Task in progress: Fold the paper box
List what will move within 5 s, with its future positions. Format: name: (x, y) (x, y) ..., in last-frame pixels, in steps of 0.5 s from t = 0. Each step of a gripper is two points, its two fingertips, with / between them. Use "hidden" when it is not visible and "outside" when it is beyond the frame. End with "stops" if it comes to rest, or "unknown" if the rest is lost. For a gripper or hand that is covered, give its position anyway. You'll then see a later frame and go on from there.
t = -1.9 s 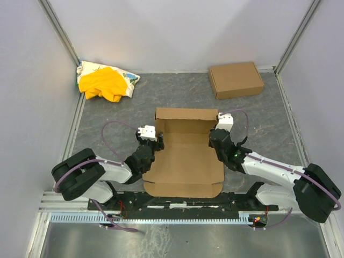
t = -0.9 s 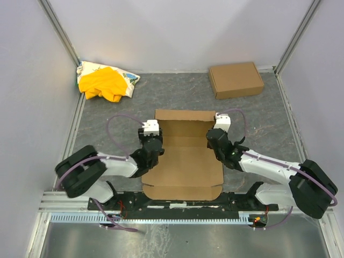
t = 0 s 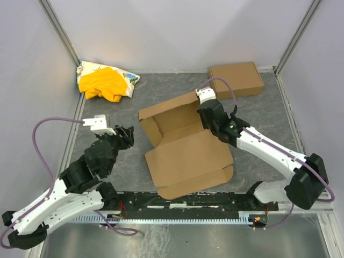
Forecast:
open brown cardboard box: (186, 145) (185, 150) (186, 152) (182, 153) (182, 152) (180, 147) stops
robot's left gripper: (120, 128)/(133, 126) (116, 129)/(128, 127) (109, 131)/(121, 129) (103, 133)/(115, 130) (97, 137)/(109, 133) stops
robot's right gripper: (206, 116)/(206, 116) (190, 113)/(190, 113) (179, 120)/(184, 110) (168, 142)/(172, 130) (150, 169)/(154, 159) (151, 169)/(151, 169) (183, 179)/(181, 174) (189, 172)/(189, 172) (192, 174)/(187, 169) (180, 167)/(180, 146) (178, 149)/(193, 140)

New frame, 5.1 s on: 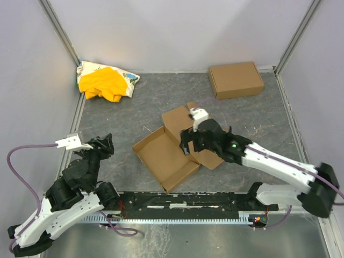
open brown cardboard box: (183, 146) (183, 146) (183, 146) (179, 144) (176, 143) (172, 139) (170, 148) (169, 148) (164, 149) (161, 152) (161, 153)
robot's right gripper: (180, 144)/(197, 137) (211, 139)/(227, 150) (217, 150)/(225, 162) (209, 151)/(216, 160) (206, 153)/(210, 157) (207, 133)/(207, 133) (198, 118)/(213, 114) (201, 157)/(207, 156) (193, 155)/(200, 155) (191, 161)/(194, 161) (194, 159)/(194, 159)

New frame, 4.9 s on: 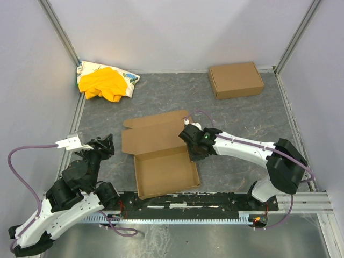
open brown cardboard box: (161, 153) (163, 153) (164, 152) (165, 150) (170, 149) (172, 149) (177, 141) (181, 137) stops
robot's left gripper: (99, 137)/(111, 134) (99, 137)/(111, 134) (99, 137)/(111, 134) (99, 137)/(111, 134) (99, 137)/(111, 134) (99, 137)/(111, 134) (119, 136)/(127, 135) (139, 131)/(154, 130) (136, 101)/(148, 96) (143, 110)/(151, 106) (143, 110)/(151, 106)
robot's right gripper: (194, 159)/(194, 159) (197, 156)/(199, 156) (196, 156)/(200, 154) (198, 152)/(198, 152) (202, 155)/(208, 153) (206, 163)/(212, 161) (207, 159)/(208, 159) (205, 154)/(215, 155) (217, 119)/(230, 123) (216, 119)/(225, 123) (217, 119)/(218, 120)

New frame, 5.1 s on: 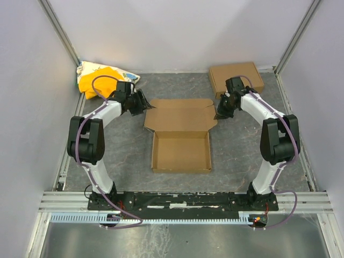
robot's left gripper: (143, 112)/(152, 108) (145, 112)/(152, 109) (146, 117)/(152, 114) (156, 118)/(160, 117) (157, 112)/(157, 112) (148, 122)/(149, 122) (145, 121)/(146, 121) (151, 121)/(152, 121) (154, 125)/(156, 125) stops
robot's right gripper: (216, 118)/(216, 118) (215, 115)/(215, 115) (215, 113)/(215, 113) (213, 113)/(213, 113) (213, 114)/(213, 114) (215, 117)/(218, 117) (213, 116)/(226, 116) (209, 102)/(222, 98) (204, 102)/(213, 95) (201, 103)/(209, 93) (198, 98)/(205, 89)

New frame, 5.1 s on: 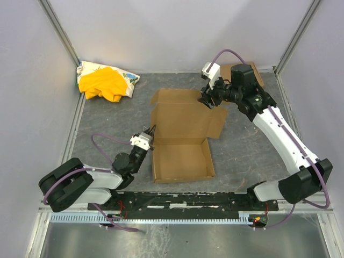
open brown cardboard box: (185, 134) (186, 135) (185, 137) (182, 133) (181, 133) (186, 143) (185, 145) stops
robot's left gripper: (155, 124)/(156, 125) (155, 124)/(156, 125) (154, 124)/(156, 125) (145, 116)/(155, 120) (119, 112)/(128, 111) (134, 122)/(141, 121) (137, 127)/(143, 126) (147, 125)/(152, 124) (157, 129)/(160, 128) (143, 126)/(149, 126) (140, 116)/(152, 121)
robot's right gripper: (198, 99)/(205, 89) (198, 99)/(205, 87) (197, 101)/(199, 97) (201, 98)/(201, 98) (198, 106)/(198, 106) (195, 113)/(195, 113) (192, 117)/(192, 117) stops

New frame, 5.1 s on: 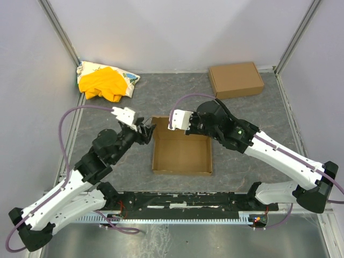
robot's left gripper: (143, 117)/(155, 123) (142, 119)/(153, 125) (144, 119)/(148, 121) (143, 118)/(152, 123) (149, 120)/(149, 120) stops
robot's right gripper: (190, 118)/(190, 118) (190, 119)/(190, 119) (191, 119)/(191, 119) (191, 119)/(191, 119) (189, 126)/(194, 113) (208, 124)/(224, 112) (218, 133)/(238, 128) (214, 131)/(231, 125) (208, 133)/(215, 130) (207, 125)/(211, 125) (207, 126)/(210, 126)

